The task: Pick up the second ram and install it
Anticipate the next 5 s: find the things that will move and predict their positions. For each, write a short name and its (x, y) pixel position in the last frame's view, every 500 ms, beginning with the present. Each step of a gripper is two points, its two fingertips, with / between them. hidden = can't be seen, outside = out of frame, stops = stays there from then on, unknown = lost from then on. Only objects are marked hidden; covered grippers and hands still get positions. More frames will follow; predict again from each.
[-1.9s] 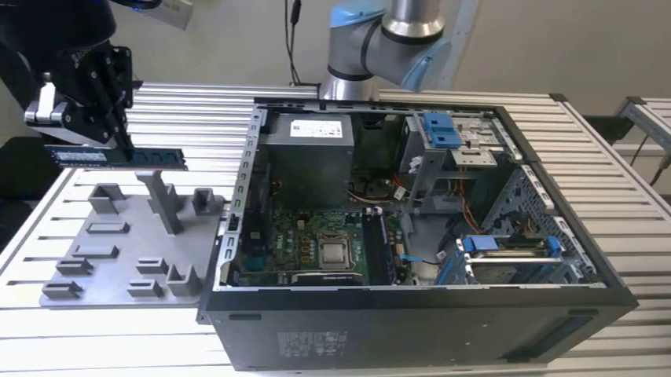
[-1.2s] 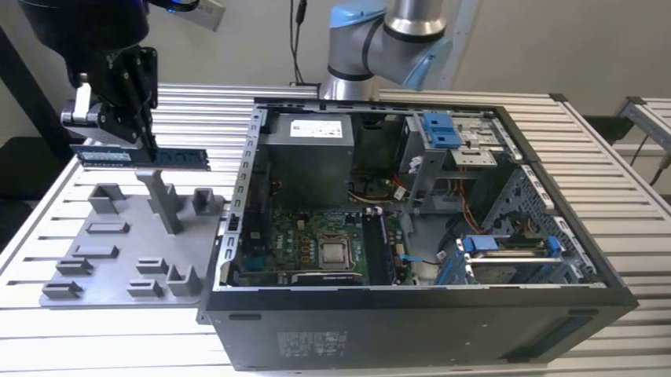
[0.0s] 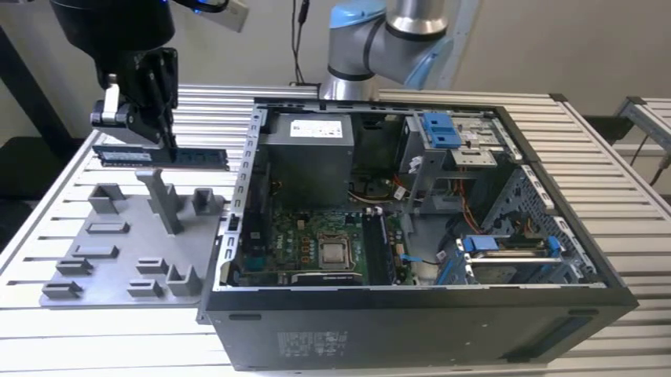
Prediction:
RAM stick with white label: (161, 158) (173, 158) (184, 158) (195, 158) (206, 158) (216, 158) (224, 158) (231, 158) (241, 158) (251, 158) (261, 158)
gripper: (168, 157)/(167, 159) (181, 157)/(179, 159) (192, 157)/(191, 159) (202, 157)/(201, 159) (212, 157)/(211, 159) (221, 157)/(220, 159) (230, 157)/(229, 159) (238, 157)/(237, 160) (247, 157)/(246, 160) (256, 157)/(255, 160) (265, 157)/(265, 160)

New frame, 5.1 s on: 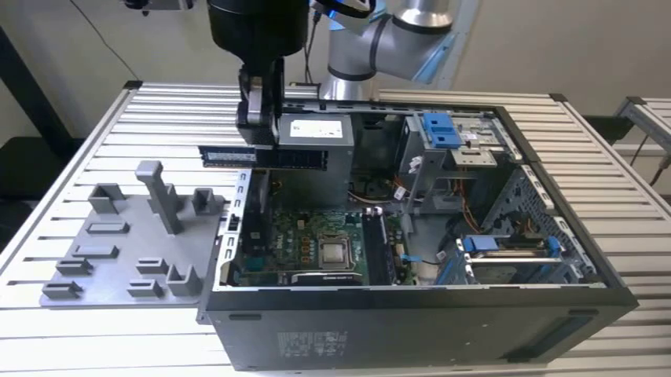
RAM stick with white label: (263, 158) (272, 158) (281, 158) (290, 158) (297, 158) (306, 158) (313, 158) (320, 158) (327, 158) (334, 158) (340, 158)
gripper: (267, 157)/(266, 160) (277, 157)/(277, 160) (285, 157)/(285, 160) (294, 157)/(294, 160) (302, 157)/(302, 160) (310, 157)/(309, 160) (316, 157)/(316, 160) (324, 157)/(324, 160) (331, 157)/(331, 160) (338, 157)/(338, 160) (344, 157)/(345, 160)

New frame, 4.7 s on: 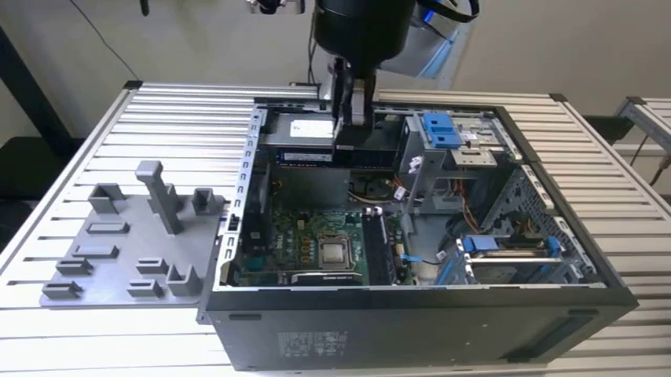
RAM stick with white label: (337, 158) (342, 158) (349, 158) (358, 158) (366, 158) (374, 158) (382, 158) (388, 157) (394, 157) stops
gripper: (341, 157)/(341, 160) (346, 157)/(347, 160) (351, 157)/(351, 160) (359, 157)/(359, 160) (371, 157)/(371, 160) (377, 157)/(377, 160) (383, 157)/(383, 160) (391, 157)/(391, 160) (395, 157)/(395, 159) stops

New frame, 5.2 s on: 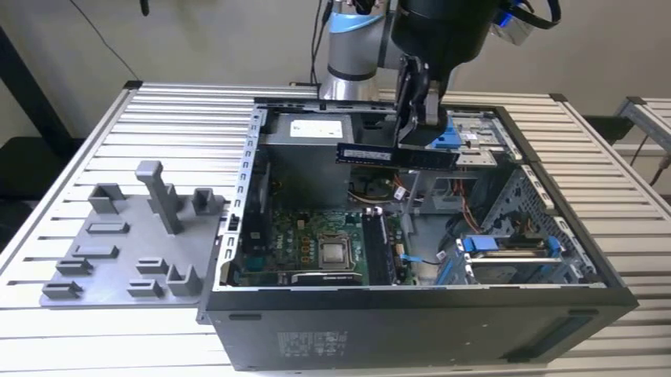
RAM stick with white label: (396, 157) (396, 157) (396, 157) (395, 152) (394, 146) (392, 139) (393, 135) stops
gripper: (399, 157)/(399, 159) (399, 157)/(399, 159) (399, 156)/(399, 159) (398, 153)/(398, 155) (396, 145)/(396, 148) (393, 137)/(393, 139) (393, 132)/(394, 134) (398, 132)/(399, 134) stops

